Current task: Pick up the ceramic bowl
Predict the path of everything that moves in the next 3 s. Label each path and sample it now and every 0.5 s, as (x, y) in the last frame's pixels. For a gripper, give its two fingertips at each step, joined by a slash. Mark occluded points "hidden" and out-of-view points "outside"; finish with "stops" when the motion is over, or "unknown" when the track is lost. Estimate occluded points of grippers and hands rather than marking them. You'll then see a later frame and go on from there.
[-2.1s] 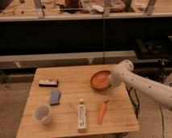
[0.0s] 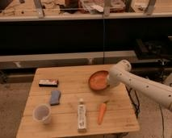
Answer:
orange ceramic bowl: (101, 81) (100, 81) (98, 81) (96, 80) (95, 78) stops
robot's right gripper: (109, 86)/(107, 85) (109, 86)/(108, 85) (108, 86)/(106, 85) (108, 86)/(106, 85) (107, 83)/(105, 82) stops

